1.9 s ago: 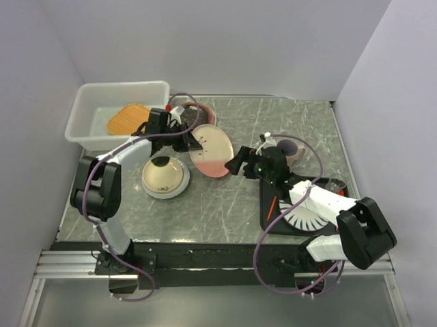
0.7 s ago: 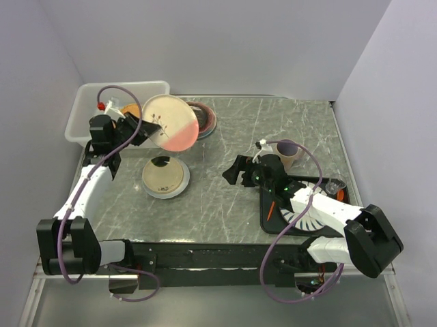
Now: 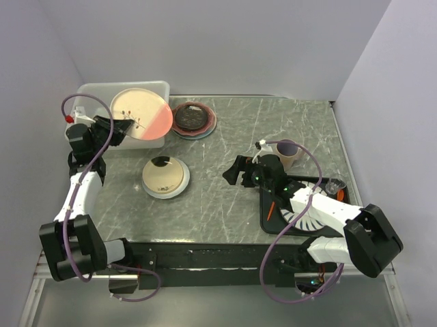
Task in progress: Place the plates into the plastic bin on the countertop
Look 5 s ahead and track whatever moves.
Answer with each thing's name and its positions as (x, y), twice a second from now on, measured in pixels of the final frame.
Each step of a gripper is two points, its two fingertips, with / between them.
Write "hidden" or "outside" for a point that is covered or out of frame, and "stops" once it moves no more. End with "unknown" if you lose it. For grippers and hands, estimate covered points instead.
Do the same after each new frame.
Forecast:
cream and pink plate: (141, 114) (137, 115) (132, 108) (132, 106) (134, 110) (136, 114) (134, 114) (133, 116) (132, 118) stops
robot's left gripper: (131, 122)/(132, 120) (128, 123)/(128, 121) (124, 116)/(124, 114) (124, 113)/(125, 111) (123, 110)/(124, 108) (127, 119)/(127, 117) (126, 119)/(126, 117) (123, 119)/(126, 112) (119, 120)/(125, 106) (115, 126)/(126, 111) (114, 129)/(130, 116)

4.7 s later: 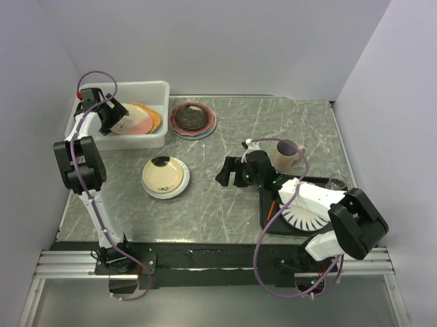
robot's left gripper: (114, 129)/(128, 114) (114, 125)/(132, 115) (112, 133)/(131, 124) (111, 134)/(131, 125) (111, 111)/(132, 102) (124, 117)/(147, 108) (140, 126)/(162, 118) (144, 136)/(165, 128) (145, 161)/(164, 151) (140, 173)/(157, 163) (142, 178)/(153, 171)
robot's right gripper: (217, 178)/(235, 178) (218, 176)/(236, 175) (218, 176)/(236, 175) (218, 177)/(237, 176) (220, 179)/(239, 179) (219, 179)/(238, 178) (218, 180)/(236, 179) (215, 184)/(233, 183) (201, 187)/(217, 185) (196, 188)/(211, 187) (196, 187)/(211, 186)

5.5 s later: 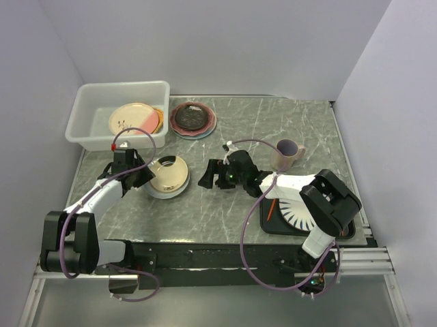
cream plate with black patch: (168, 174) (169, 173) (171, 173) (173, 172) (176, 172) (175, 173) (175, 173) (177, 172) (179, 172) (176, 171) (171, 165)
robot's left gripper: (148, 178)/(154, 175) (152, 179)/(158, 176) (153, 180)/(158, 176) (152, 179)/(159, 174) (145, 180)/(160, 170) (149, 176)/(161, 169) (158, 177)/(167, 171) (166, 172)/(166, 172) (166, 171)/(166, 171) (163, 171)/(163, 171) (157, 168)/(157, 168)
robot's right gripper: (199, 183)/(215, 183) (195, 178)/(210, 178) (186, 169)/(195, 170) (190, 167)/(191, 168) (194, 166)/(195, 166) (193, 168)/(194, 168) (192, 168)/(193, 168) (195, 168)/(196, 168) (190, 168)/(196, 169) (186, 163)/(199, 165) (190, 162)/(204, 164)

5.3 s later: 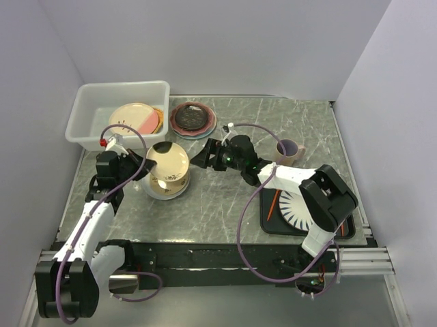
cream plate with black patch: (167, 161) (164, 156) (160, 137) (155, 123) (150, 110) (140, 108) (135, 113) (135, 117) (136, 119) stops
robot's left gripper: (154, 162)/(154, 162) (150, 157)/(150, 157) (146, 139)/(146, 139) (144, 122)/(145, 122) (137, 113)/(137, 113) (128, 113)/(128, 112) (124, 117)/(124, 117) (123, 121)/(123, 121) (122, 128)/(126, 121) (113, 127)/(123, 111) (108, 123)/(120, 107)
robot's right gripper: (191, 160)/(205, 163) (192, 163)/(207, 165) (193, 165)/(208, 167) (197, 165)/(212, 168) (201, 162)/(215, 165) (202, 162)/(216, 165) (203, 165)/(217, 168) (203, 165)/(217, 168) (202, 166)/(216, 169) (198, 163)/(212, 167) (189, 160)/(202, 163)

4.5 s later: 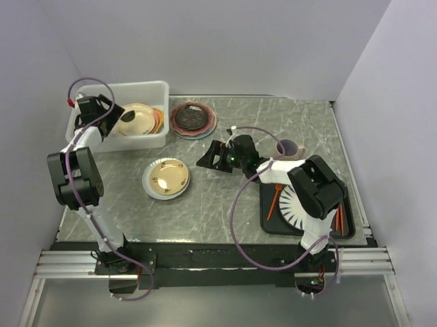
robot's left gripper: (112, 126)/(123, 110) (108, 123)/(120, 107) (111, 115)/(124, 99) (119, 117)/(133, 102) (129, 135)/(144, 121) (133, 162)/(149, 149) (141, 179)/(155, 166) (150, 184)/(163, 172) (160, 182)/(167, 176) (165, 175)/(166, 174) (164, 175)/(165, 175)
robot's right gripper: (197, 163)/(211, 167) (188, 161)/(201, 163) (183, 169)/(194, 171) (187, 172)/(190, 172) (188, 171)/(189, 171) (187, 171)/(188, 171) (187, 170)/(188, 170) (187, 170)/(188, 170) (187, 170)/(188, 170) (190, 171)/(190, 171) (189, 174)/(192, 174)

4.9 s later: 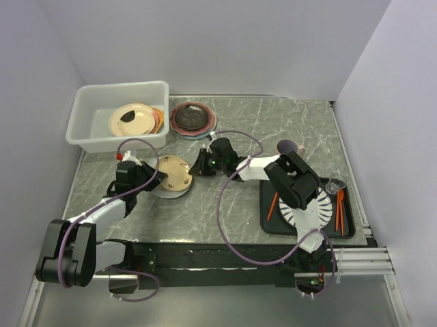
small beige floral plate: (173, 173) (170, 170) (169, 169) (168, 163) (166, 153) (161, 128) (157, 113) (150, 100) (146, 99) (142, 98) (140, 110)
robot's left gripper: (164, 175)/(165, 175) (162, 173)/(163, 172) (160, 173)/(161, 173) (159, 165)/(160, 164) (157, 157)/(158, 156) (152, 131)/(153, 130) (148, 116)/(149, 115) (142, 104)/(142, 103) (137, 101)/(137, 100) (135, 103)/(135, 102) (134, 114)/(135, 113)
robot's right gripper: (189, 173)/(192, 173) (188, 175)/(198, 176) (188, 161)/(202, 161) (195, 166)/(209, 167) (195, 170)/(209, 171) (191, 172)/(205, 174) (186, 169)/(199, 171) (186, 171)/(199, 172) (186, 172)/(199, 173) (184, 172)/(197, 174) (183, 172)/(195, 174)

